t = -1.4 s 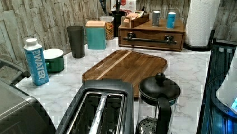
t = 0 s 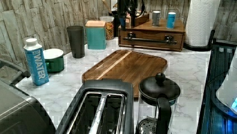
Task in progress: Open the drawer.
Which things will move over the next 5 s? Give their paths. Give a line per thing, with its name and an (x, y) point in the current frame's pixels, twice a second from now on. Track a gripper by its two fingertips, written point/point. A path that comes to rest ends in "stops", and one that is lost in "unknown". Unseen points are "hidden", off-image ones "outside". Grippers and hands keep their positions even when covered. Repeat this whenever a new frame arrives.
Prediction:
wooden drawer with black bar handle: (150, 39) (150, 39) (150, 39) (150, 39) (150, 39) (150, 39) (150, 39) (150, 39) (150, 42) (149, 45) (149, 47)
black robot gripper: (123, 30)/(133, 27) (129, 29)/(136, 24) (136, 30)/(141, 24) (139, 36)/(143, 30) (140, 44)/(146, 37) (143, 48)/(147, 40) (145, 50)/(148, 43) (144, 51)/(146, 46) (142, 57)/(145, 52) (140, 62)/(143, 57) (137, 66)/(141, 60)

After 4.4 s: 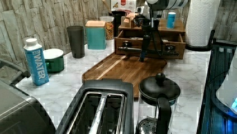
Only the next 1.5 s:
black robot gripper: (141, 61)/(144, 56) (138, 65)/(141, 60) (137, 66)/(140, 60) (136, 66)/(140, 59)

